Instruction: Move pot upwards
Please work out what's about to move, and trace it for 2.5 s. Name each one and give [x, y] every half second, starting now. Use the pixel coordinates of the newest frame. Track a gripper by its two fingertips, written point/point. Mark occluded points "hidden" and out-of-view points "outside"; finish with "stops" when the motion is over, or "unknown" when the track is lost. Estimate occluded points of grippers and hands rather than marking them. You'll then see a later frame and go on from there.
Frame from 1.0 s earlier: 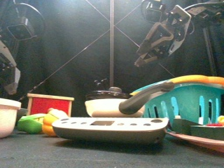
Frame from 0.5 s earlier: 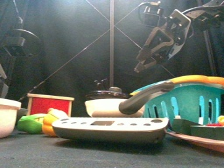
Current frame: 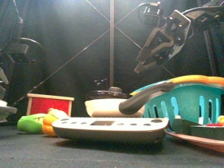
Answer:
white pot with gray handles: [0, 114] [3, 115] [5, 116] [13, 116] [19, 118] [17, 119]
left gripper: outside outside [15, 108]/[9, 109] [24, 110]/[19, 111] [30, 113]/[25, 114] [27, 114]/[21, 114]

